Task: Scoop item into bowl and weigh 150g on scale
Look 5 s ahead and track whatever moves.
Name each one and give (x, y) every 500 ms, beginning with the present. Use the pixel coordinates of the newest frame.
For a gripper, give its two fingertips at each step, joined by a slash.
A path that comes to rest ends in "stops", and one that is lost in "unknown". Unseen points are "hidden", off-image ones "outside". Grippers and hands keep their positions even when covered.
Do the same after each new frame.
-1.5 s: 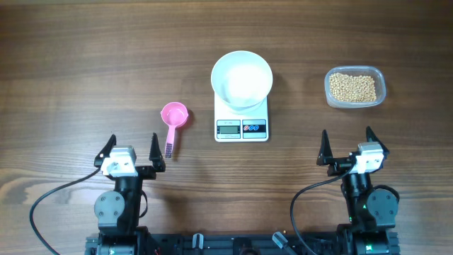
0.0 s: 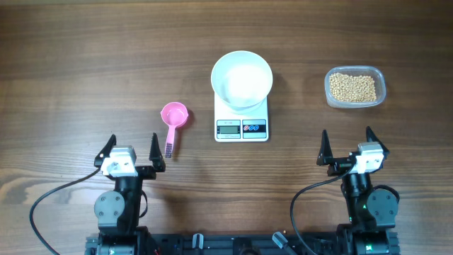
robot's left gripper: (116, 136)/(154, 135) (116, 136)/(154, 135) (116, 136)/(155, 135) (116, 127)/(157, 130) (104, 120)/(148, 120) (112, 96)/(154, 91) (124, 77)/(158, 64) (131, 96)/(162, 76) (128, 141)/(156, 119) (159, 141)/(176, 124) (166, 138)/(179, 127)

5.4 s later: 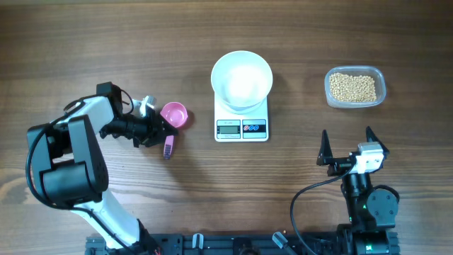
pink measuring scoop: (173, 124) (166, 106) (168, 72) (170, 36) (182, 21) (200, 22) (216, 25) (216, 25) (218, 27) (226, 20) (262, 19)
robot's left gripper: (172, 137)/(178, 133) (179, 118)/(179, 118) (163, 85)/(163, 85) (188, 46)/(188, 46) (203, 25)/(203, 25) (227, 26)/(227, 26) (237, 31)/(237, 31) (236, 31)/(236, 31) (239, 32)/(239, 32) (238, 39)/(241, 25) (229, 54)/(246, 34)
robot's right gripper: (325, 131)/(365, 128) (325, 131)/(365, 128) (320, 131)/(360, 125) (336, 105)/(379, 90) (289, 37)/(286, 39) (250, 36)/(245, 56) (250, 36)/(248, 46) (250, 37)/(248, 44) (250, 38)/(248, 44) (249, 42)/(249, 42) (271, 27)/(271, 28)

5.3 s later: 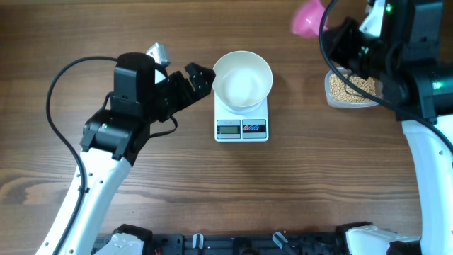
pink measuring scoop: (318, 25) (350, 51) (376, 45) (371, 47) (359, 53) stops
robot's left gripper: (187, 88)/(214, 72) (186, 87)/(212, 75) (207, 106)/(219, 103) (251, 134)/(251, 134) (240, 129)/(240, 129) (239, 131)/(239, 131) (246, 135)/(246, 135) (239, 134)/(239, 134) (247, 132)/(247, 132) (246, 126)/(246, 126) (247, 126)/(247, 126)
robot's right gripper: (322, 35)/(323, 35) (352, 68)/(352, 68) (369, 51)/(369, 51) (380, 40)/(380, 40) (363, 61)/(363, 61) stops

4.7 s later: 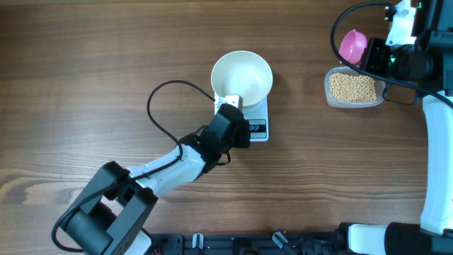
robot's left gripper: (247, 125)/(247, 125) (246, 128)/(246, 128) (247, 123)/(247, 123) (248, 126)/(248, 126) (247, 126)/(247, 126) (246, 127)/(246, 127) (246, 127)/(246, 127) (241, 117)/(241, 117) (149, 133)/(188, 128) (136, 156)/(176, 150) (136, 156)/(176, 150)
robot's right gripper: (363, 57)/(364, 57) (363, 60)/(363, 60) (363, 61)/(363, 61) (363, 61)/(363, 61) (363, 61)/(363, 61) (363, 61)/(363, 61) (363, 61)/(363, 61) (363, 62)/(363, 62) (363, 61)/(363, 61) (362, 68)/(362, 68) (362, 64)/(363, 64)

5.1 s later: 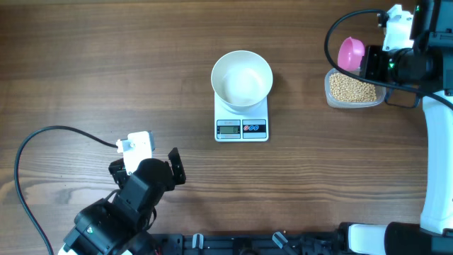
pink measuring scoop: (358, 57) (363, 40) (363, 32) (343, 55) (342, 58) (341, 60) (341, 62) (341, 62) (346, 62) (358, 68) (370, 73)
robot's left gripper: (136, 156)/(176, 150) (136, 156)/(176, 150) (136, 156)/(176, 150) (166, 129)/(203, 127) (176, 139)/(213, 144) (190, 125)/(219, 137) (187, 119)/(223, 128) stops
robot's right gripper: (363, 64)/(363, 64) (366, 55)/(367, 55) (367, 36)/(367, 36) (351, 61)/(351, 61) (349, 68)/(350, 68) (349, 70)/(349, 71) (349, 68)/(350, 68) (349, 68)/(350, 68) (355, 68)/(355, 68) (381, 78)/(382, 78) (373, 85)/(373, 85)

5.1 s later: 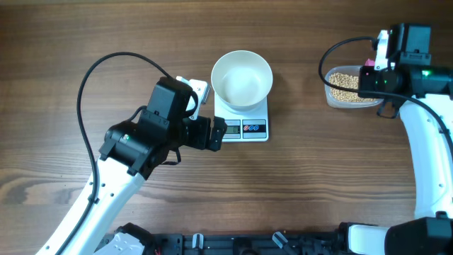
pink measuring scoop: (372, 74) hidden (359, 87) (360, 89) (361, 90) (363, 90) (366, 89) (368, 87) (367, 86) (360, 85) (349, 85)
robot's right gripper: (374, 82)/(374, 82) (373, 91)/(374, 91) (355, 95)/(356, 95) (366, 97)/(366, 97) (359, 99)/(359, 100) (365, 101)/(365, 101) (374, 103)/(374, 103) (386, 101)/(386, 101) (384, 104)/(384, 104) (383, 103)/(383, 103) (369, 102)/(369, 102)

